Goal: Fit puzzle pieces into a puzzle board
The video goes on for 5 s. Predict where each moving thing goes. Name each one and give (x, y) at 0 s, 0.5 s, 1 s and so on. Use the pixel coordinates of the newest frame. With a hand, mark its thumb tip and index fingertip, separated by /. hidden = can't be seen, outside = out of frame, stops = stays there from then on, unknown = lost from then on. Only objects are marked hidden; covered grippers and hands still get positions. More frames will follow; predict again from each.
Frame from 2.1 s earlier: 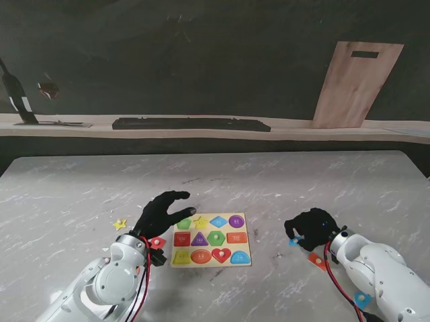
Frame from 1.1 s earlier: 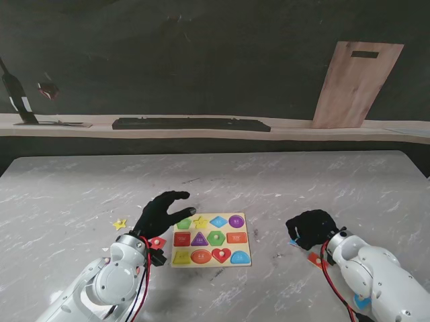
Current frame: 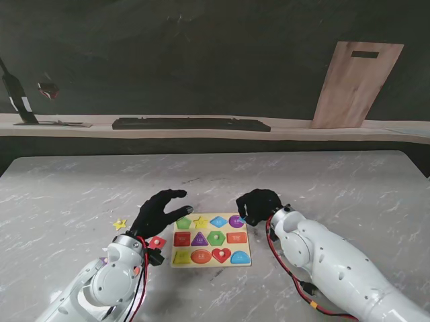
blue diamond piece: (246, 219) (235, 220) (224, 221) (218, 222) stops
right robot hand: (247, 219)/(243, 217) (236, 219)/(233, 216) (226, 219)/(222, 216) (219, 220)/(216, 216) (218, 221)/(214, 218) stops

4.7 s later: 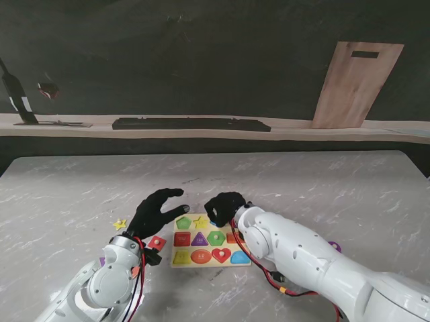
right robot hand: (218, 223)/(213, 219) (217, 224)/(213, 220) (217, 224)/(212, 220) (215, 224)/(210, 218) (213, 224)/(210, 214) (211, 224)/(212, 210) (218, 212)/(221, 197) (257, 219)/(263, 210) (290, 229)/(295, 221) (319, 238)/(323, 231) (331, 243)/(333, 236)

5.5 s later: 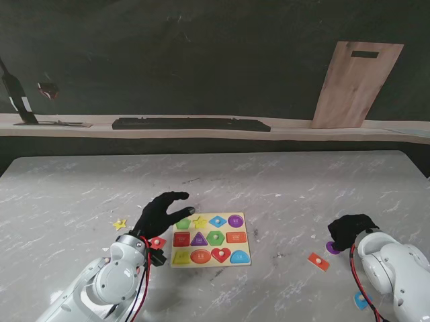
purple circle piece: (333, 248) (333, 247) (333, 246) (309, 232) (266, 218) (240, 217) (236, 219) stops
right robot hand: (333, 246)/(335, 240) (333, 246)/(334, 240) (333, 246)/(334, 240) (309, 233)/(309, 227) (267, 218)/(266, 213) (242, 217)/(241, 211) (237, 219)/(237, 213) (237, 220)/(236, 214) (236, 221)/(234, 215) (235, 220)/(237, 213) (247, 221)/(254, 213)

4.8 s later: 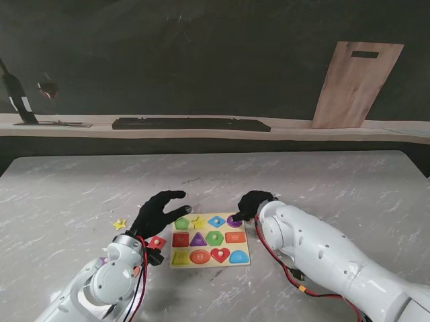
orange rectangle piece: hidden (318, 262) (318, 262) (318, 262) (318, 262) (318, 262) (311, 257) (280, 244) (247, 235) (236, 236) (235, 237)
right robot hand: (234, 218)/(241, 210) (267, 225)/(274, 217) (312, 247)/(314, 239) (318, 258)/(320, 250) (315, 260)/(318, 254) (316, 263)/(316, 256) (309, 259)/(309, 252) (279, 246)/(279, 239) (247, 237)/(246, 230) (236, 237)/(235, 230) (237, 239)/(236, 231)

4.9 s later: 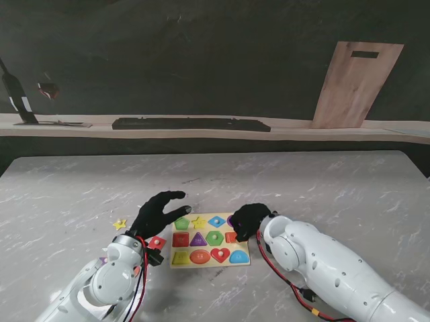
left robot hand: (189, 209)/(184, 195) (189, 209)/(184, 195) (189, 209)/(184, 195) (189, 209)/(183, 195) (189, 209)/(184, 195) (189, 209)/(184, 195) (190, 210)/(185, 195) (193, 211)/(187, 197) (195, 212)/(189, 199) stops
right robot hand: (238, 239)/(236, 231) (236, 238)/(234, 231) (234, 238)/(233, 231) (232, 237)/(232, 231) (235, 238)/(238, 230) (240, 236)/(245, 227) (280, 244)/(277, 233) (331, 266)/(320, 252) (355, 288)/(343, 274) (365, 299)/(353, 286) (364, 300)/(356, 291)

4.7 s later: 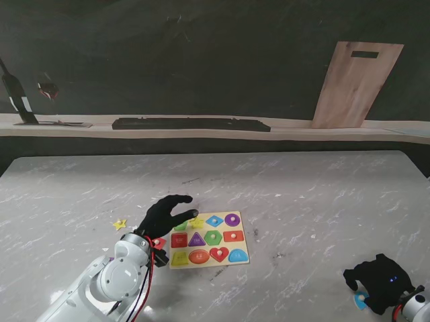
blue semicircle piece: (363, 300) (363, 300) (359, 295) (348, 285) (310, 267) (269, 252) (247, 246) (244, 250) (241, 253) (238, 256) (238, 256)
right robot hand: (365, 301)/(355, 288) (364, 300)/(357, 293) (359, 294)/(354, 290) (348, 284)/(344, 280) (309, 267)/(306, 262) (268, 251)/(265, 247) (246, 246)/(242, 242) (243, 249)/(239, 244) (240, 252)/(237, 247) (238, 254)/(235, 249) (237, 254)/(234, 250)

